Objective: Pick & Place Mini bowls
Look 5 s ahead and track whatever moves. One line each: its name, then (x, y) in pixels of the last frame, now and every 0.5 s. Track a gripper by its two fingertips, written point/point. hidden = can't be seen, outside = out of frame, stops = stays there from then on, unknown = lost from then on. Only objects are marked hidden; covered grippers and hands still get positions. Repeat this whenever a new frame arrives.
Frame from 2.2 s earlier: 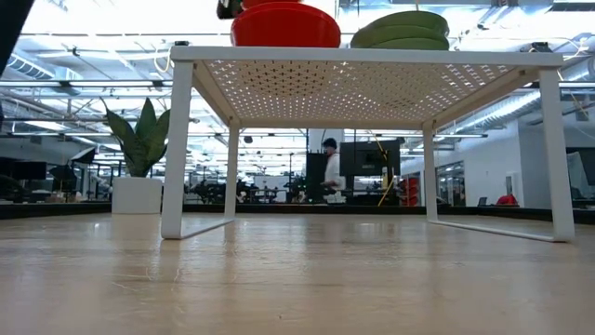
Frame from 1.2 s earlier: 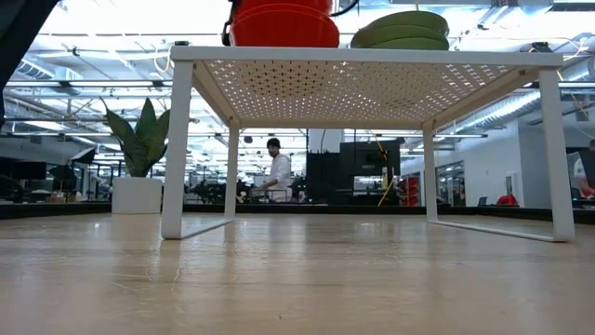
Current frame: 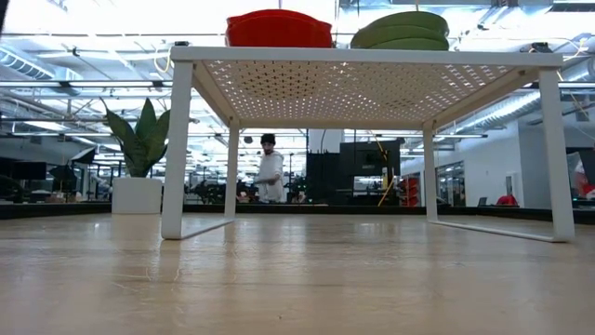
robot's left gripper: (249, 1)/outside (252, 2)/outside (288, 39)/(288, 39) outside (306, 29)/(306, 29) outside (275, 34)/(275, 34) outside (291, 45)/(291, 45) outside outside

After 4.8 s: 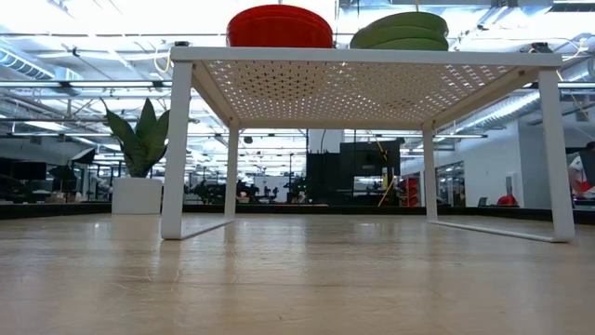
robot's left gripper: outside outside (143, 11)/(138, 4) (125, 60)/(119, 54) (123, 56)/(118, 51) (123, 63)/(117, 59) stops
robot's right gripper: outside outside (422, 9)/(419, 16) (483, 35)/(475, 41) (482, 80)/(475, 84) (482, 89)/(474, 94) stops

